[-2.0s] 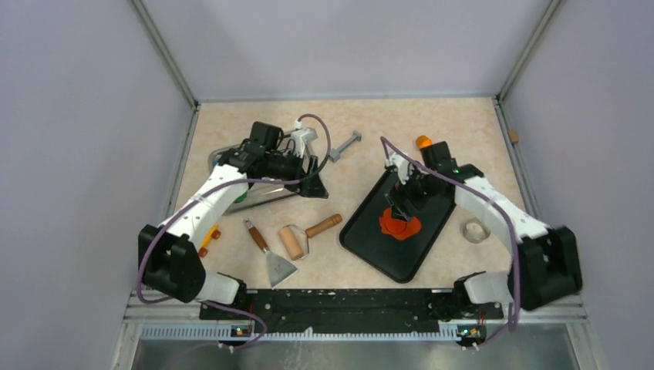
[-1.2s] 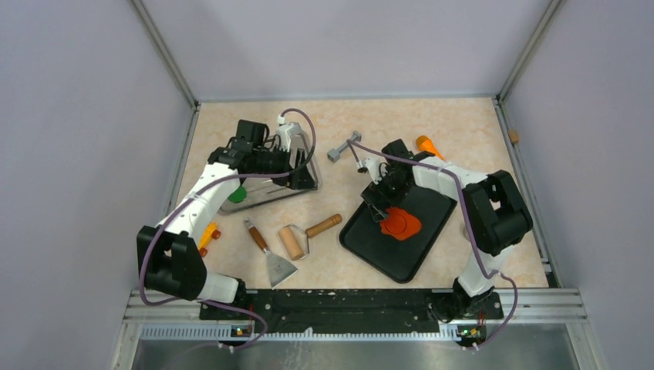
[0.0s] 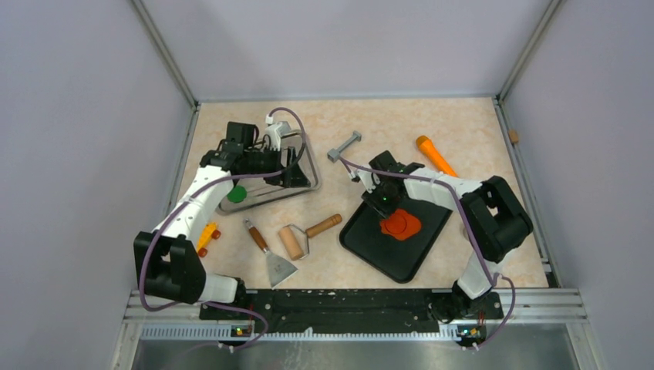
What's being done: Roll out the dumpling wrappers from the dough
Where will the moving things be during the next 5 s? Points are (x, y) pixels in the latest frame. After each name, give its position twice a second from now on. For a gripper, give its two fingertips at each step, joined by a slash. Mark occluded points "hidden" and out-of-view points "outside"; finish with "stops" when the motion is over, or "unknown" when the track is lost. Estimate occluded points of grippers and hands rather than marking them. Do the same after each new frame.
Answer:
ragged red dough trimming: (401, 224) (401, 224) (401, 224) (401, 224) (401, 224) (401, 224) (401, 224) (401, 224) (401, 224) (402, 224) (413, 217)
robot's left gripper: (296, 181)/(310, 183) (296, 180)/(310, 183) (297, 180)/(310, 183) (327, 193)/(339, 200) (367, 201)/(380, 207) (381, 208)/(389, 211) (386, 216)/(391, 218) (388, 218)/(390, 218) (387, 216)/(387, 216) (394, 215)/(394, 215) (406, 221)/(406, 221)
robot's right gripper: (381, 217)/(386, 211) (384, 215)/(384, 215) (393, 226)/(393, 226) (389, 222)/(398, 212) (406, 183)/(419, 175) (413, 188)/(426, 183) (415, 190)/(427, 186) (416, 189)/(429, 185) (416, 189)/(428, 185) (415, 190)/(427, 186) (429, 172)/(442, 169)

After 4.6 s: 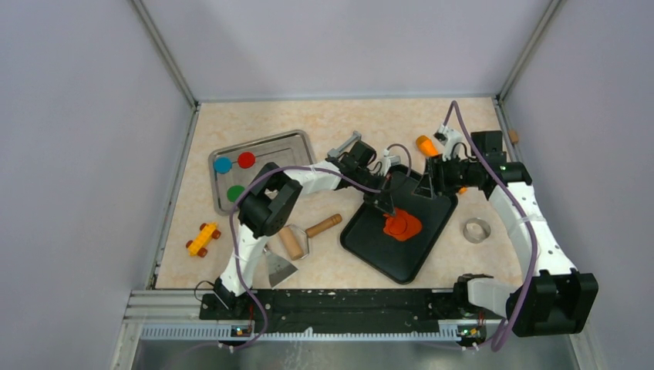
ragged red dough trimming: (404, 224) (416, 214) (428, 204) (427, 204) (419, 208) stops
robot's left gripper: (395, 215)/(395, 215) (413, 224)/(413, 224) (443, 200)/(443, 200) (421, 193)/(428, 206) (408, 176)/(417, 193) (408, 153)/(420, 166) (419, 182)/(427, 183) (433, 184)/(442, 185) (436, 188)/(446, 188) (437, 190)/(448, 189) (435, 193)/(446, 190)
robot's right gripper: (415, 191)/(427, 187) (439, 159)/(452, 157) (463, 140)/(477, 140) (458, 152)/(472, 153) (459, 150)/(473, 152) (439, 168)/(452, 170) (430, 188)/(443, 186) (426, 191)/(439, 189) stops

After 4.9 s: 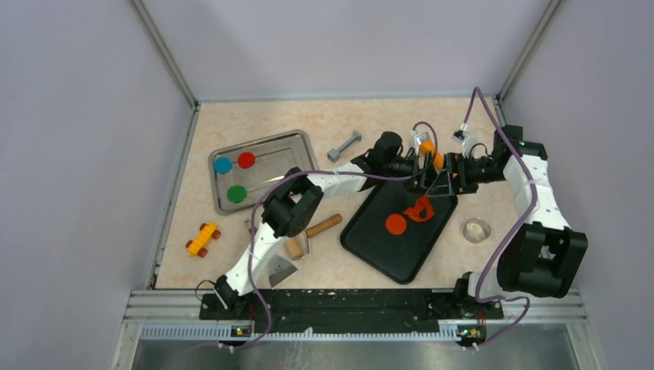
robot's left gripper: (435, 193)/(446, 191) (429, 193)/(441, 189) (431, 188)/(441, 186) (441, 188)/(453, 186) (436, 193)/(447, 187) (423, 199)/(436, 191) (416, 190)/(429, 191) (387, 173)/(397, 186) (306, 198)/(313, 224) (250, 204)/(272, 219) (239, 232)/(258, 223)
robot's right gripper: (427, 194)/(441, 193) (429, 187)/(443, 185) (429, 188)/(444, 186) (426, 190)/(440, 188) (428, 191)/(442, 188) (429, 189)/(442, 187) (437, 179)/(449, 178) (440, 181)/(453, 181) (426, 187)/(439, 183) (431, 176)/(445, 171) (435, 163)/(451, 158)

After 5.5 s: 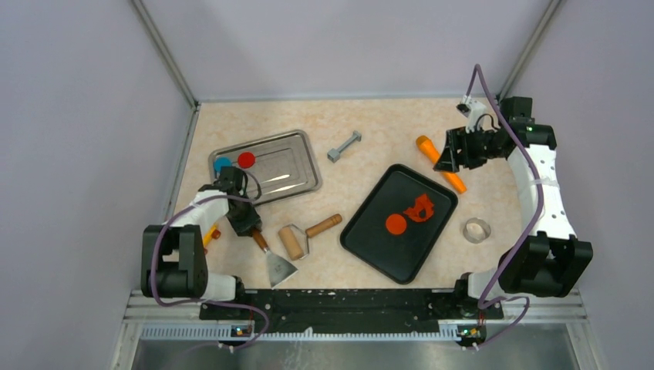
metal scraper with wooden handle: (272, 257) (271, 250) (288, 235) (306, 229) (295, 243) (291, 241) (292, 236) stops
wooden dough roller: (306, 236) (306, 236) (306, 236) (318, 230) (322, 229) (326, 226) (329, 223) (330, 223) (333, 220) (335, 217) (336, 216)
robot's left gripper: (253, 234)/(260, 230) (260, 217)/(265, 215) (293, 202)/(297, 205) (328, 200)/(330, 205) (323, 220)/(325, 225) (319, 229)/(321, 235) (324, 210)/(330, 226) (297, 224)/(298, 250) (300, 220)/(301, 243) (302, 228)/(301, 245) (299, 233)/(299, 237)
robot's right gripper: (436, 167)/(451, 163) (423, 165)/(437, 159) (380, 172)/(390, 168) (379, 182)/(389, 180) (382, 188)/(393, 186) (384, 190)/(395, 187) (386, 193)/(398, 189) (395, 195)/(409, 187) (392, 182)/(405, 173) (395, 186)/(409, 177) (389, 189)/(403, 184)

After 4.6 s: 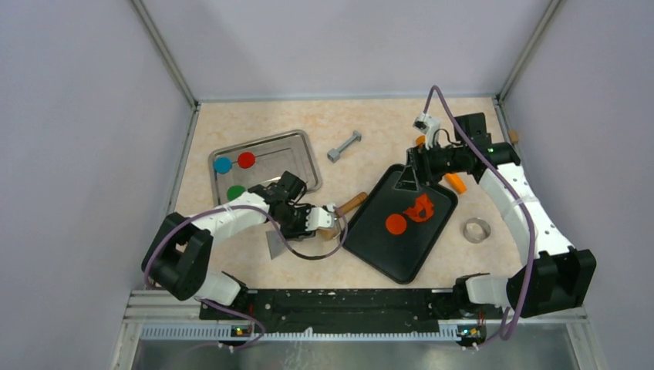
black tray: (399, 223) (399, 223) (399, 223) (399, 223) (399, 223) (399, 223) (399, 223) (399, 223) (399, 223) (395, 221) (385, 206)
round red dough wrapper: (396, 224) (396, 224) (396, 224) (396, 224) (396, 224) (396, 224) (396, 224) (396, 224) (396, 224) (393, 222) (385, 207)
ragged red dough trimming: (419, 208) (419, 208) (419, 208) (419, 208) (419, 208) (419, 208) (419, 208) (419, 208) (419, 208) (415, 205) (403, 186)
metal scraper with wooden handle: (289, 237) (290, 231) (310, 206) (316, 201) (319, 200) (320, 200) (344, 197) (387, 191) (429, 185) (439, 188) (430, 196)
robot's left gripper: (302, 230)/(301, 240) (301, 230)/(301, 234) (318, 203)/(319, 207) (326, 196)/(327, 200) (329, 197)/(330, 200) (333, 197)/(334, 200) (332, 188)/(337, 201) (351, 180)/(360, 189) (374, 177)/(383, 182) (381, 180)/(381, 180) (356, 169)/(356, 169)
robot's right gripper: (396, 185)/(409, 177) (380, 185)/(394, 182) (350, 181)/(360, 184) (347, 181)/(354, 184) (346, 184)/(352, 186) (342, 189)/(345, 190) (351, 187)/(354, 187) (437, 174)/(440, 175) (462, 182)/(466, 183) (462, 187)/(466, 188) (454, 192)/(457, 193)

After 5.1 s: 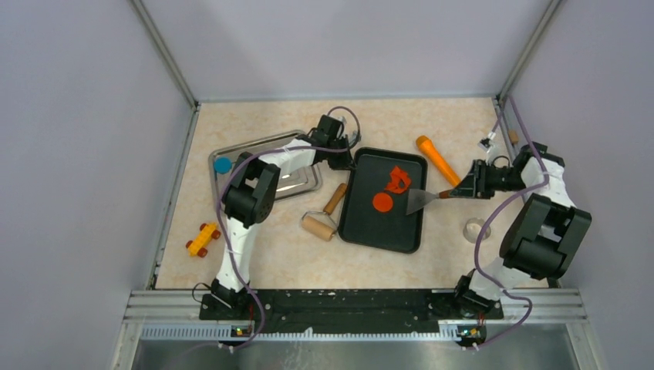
round red dough wrapper: (382, 202) (386, 201) (386, 201) (386, 201) (386, 201) (386, 201) (385, 201) (385, 201) (385, 201) (384, 201) (372, 193)
metal scraper with wooden handle: (427, 198) (422, 206) (419, 207) (419, 207) (418, 206) (417, 205) (413, 204) (410, 204) (410, 204) (409, 203) (397, 193)
robot's left gripper: (354, 168)/(354, 168) (354, 170)/(354, 170) (354, 170)/(354, 170) (355, 170)/(355, 170) (355, 171)/(355, 171) (355, 170)/(355, 170) (355, 171)/(355, 171) (355, 171)/(355, 171) (356, 172)/(356, 172) (355, 174)/(360, 173) (329, 137)/(335, 137)
robot's right gripper: (450, 194)/(453, 194) (445, 202)/(447, 202) (442, 205)/(445, 206) (444, 208)/(446, 209) (445, 208)/(446, 209) (442, 208)/(444, 210) (438, 209)/(439, 210) (434, 209)/(436, 211) (435, 212)/(435, 213) (434, 213)/(434, 214) (429, 196)/(430, 196)

